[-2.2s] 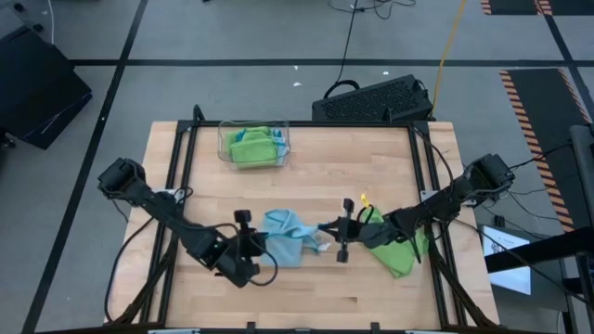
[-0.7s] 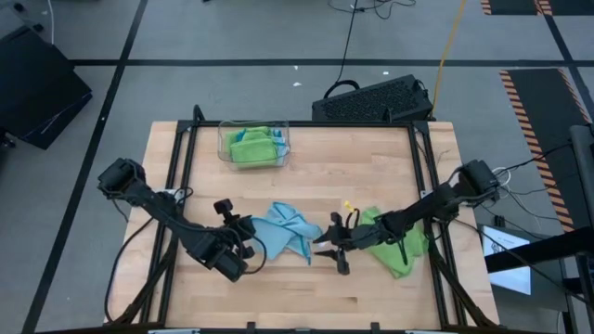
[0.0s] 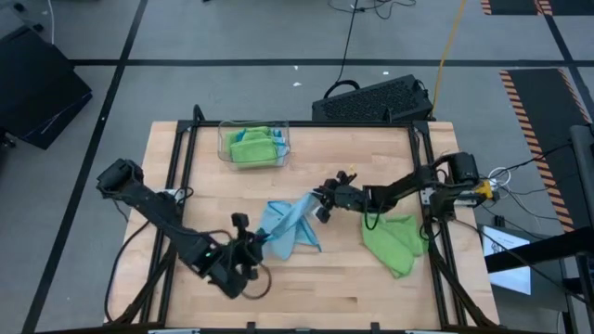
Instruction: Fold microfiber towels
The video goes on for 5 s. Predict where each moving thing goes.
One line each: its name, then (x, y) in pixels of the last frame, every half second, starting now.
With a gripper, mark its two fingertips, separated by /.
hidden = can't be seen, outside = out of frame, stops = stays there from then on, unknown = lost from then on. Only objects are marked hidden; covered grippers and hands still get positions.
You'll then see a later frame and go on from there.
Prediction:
blue microfiber towel: (288, 227) (279, 234) (280, 234) (280, 236) (276, 258) (273, 271) (273, 271) (273, 271) (274, 271) (297, 241) (307, 197)
robot's left gripper: (269, 235)/(269, 235) (257, 240)/(257, 240) (261, 232)/(261, 232) (264, 243)/(264, 243) (246, 266)/(247, 266) (252, 256)/(252, 256) (258, 249)/(258, 249) (260, 245)/(260, 246) (260, 245)/(260, 245) (264, 219)/(264, 220) (259, 184)/(260, 184)
robot's right gripper: (312, 193)/(313, 190) (311, 229)/(312, 225) (306, 230)/(308, 221) (308, 205)/(308, 204) (308, 201)/(308, 200) (311, 263)/(309, 253) (310, 265)/(308, 256) (305, 263)/(302, 254) (304, 259)/(303, 258) (319, 217)/(319, 217) (363, 168)/(363, 168)

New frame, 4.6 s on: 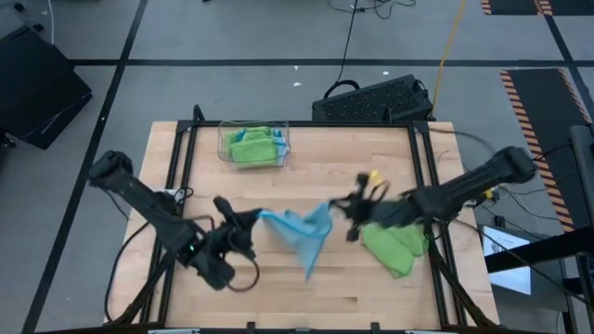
blue microfiber towel: (303, 234) (308, 187) (297, 226) (293, 239) (295, 242) (296, 243) (296, 245) (297, 251) (302, 254) stops
robot's left gripper: (263, 209)/(263, 210) (261, 196)/(261, 196) (267, 254)/(267, 254) (270, 279)/(270, 280) (267, 282)/(267, 291) (265, 278)/(262, 300) (248, 242)/(252, 252) (239, 243)/(240, 244) (240, 232)/(241, 233) (245, 213)/(247, 216) (240, 209)/(248, 214)
robot's right gripper: (328, 202)/(328, 201) (357, 186)/(357, 185) (342, 246)/(342, 246) (347, 266)/(347, 266) (351, 275)/(350, 268) (336, 259)/(335, 250) (314, 265)/(314, 258) (327, 276)/(326, 271) (328, 275)/(327, 270) (339, 211)/(341, 204) (332, 200)/(335, 192)

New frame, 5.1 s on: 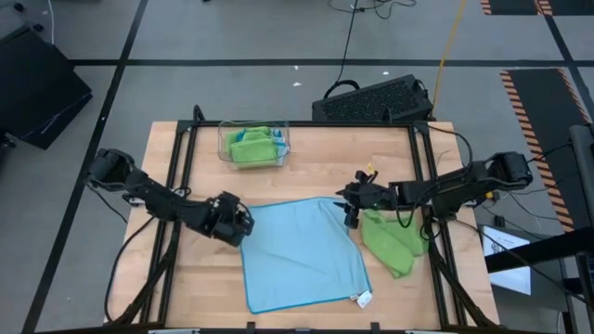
robot's left gripper: (238, 208)/(245, 212) (242, 207)/(246, 210) (244, 201)/(256, 207) (239, 204)/(251, 205) (251, 213)/(252, 213) (261, 215)/(261, 215) (245, 217)/(246, 218) (238, 222)/(251, 224) (243, 219)/(256, 221) (248, 210)/(260, 215) (244, 208)/(244, 223)
robot's right gripper: (333, 202)/(335, 194) (339, 206)/(341, 198) (339, 210)/(340, 202) (339, 215)/(340, 207) stops

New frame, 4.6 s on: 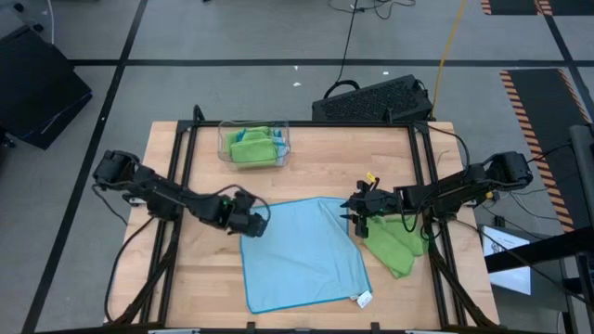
robot's left gripper: (248, 209)/(260, 216) (241, 207)/(240, 222) (239, 204)/(233, 214) (243, 206)/(240, 210) (242, 206)/(242, 206) (237, 207)/(237, 207) (238, 208)/(238, 208) (238, 208)/(238, 208) (235, 205)/(235, 205) (240, 202)/(240, 203) (243, 219)/(243, 220)
robot's right gripper: (339, 215)/(340, 207) (339, 215)/(340, 207) (340, 215)/(340, 207) (340, 215)/(340, 207) (340, 215)/(341, 207) (339, 196)/(343, 189) (341, 194)/(347, 187) (343, 201)/(344, 191) (342, 189)/(342, 189) (342, 181)/(342, 181) (345, 204)/(345, 204)

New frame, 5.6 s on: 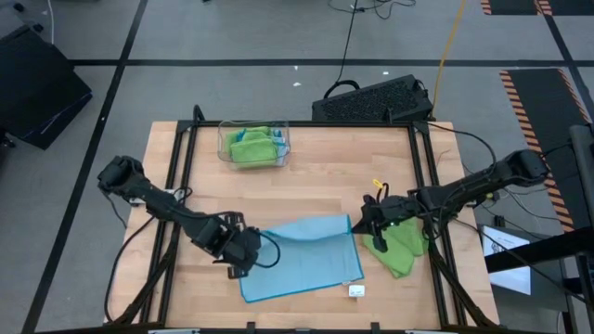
robot's left gripper: (248, 246)/(248, 247) (251, 263)/(251, 263) (246, 271)/(246, 271) (251, 275)/(251, 276) (245, 273)/(245, 273) (251, 279)/(251, 279) (251, 278)/(251, 278) (249, 278)/(250, 278) (251, 283)/(251, 284) (252, 292)/(251, 300) (252, 285)/(253, 297)
robot's right gripper: (351, 232)/(351, 232) (355, 245)/(355, 245) (362, 251)/(362, 251) (364, 255)/(364, 255) (363, 260)/(363, 260) (366, 264)/(366, 264) (366, 268)/(366, 268) (366, 272)/(366, 272) (366, 278)/(365, 277) (369, 283)/(365, 275) (368, 280)/(364, 271)

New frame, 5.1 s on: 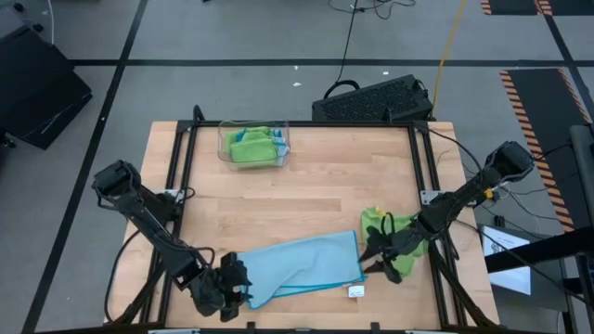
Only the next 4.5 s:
robot's left gripper: (251, 286)/(252, 298) (255, 307)/(254, 320) (252, 302)/(250, 314) (251, 303)/(249, 311) (251, 307)/(250, 308) (242, 298)/(242, 299) (239, 298)/(239, 300) (230, 299)/(232, 308) (241, 300)/(242, 307) (238, 297)/(239, 304)
robot's right gripper: (362, 273)/(359, 263) (351, 272)/(347, 262) (357, 289)/(352, 279) stops

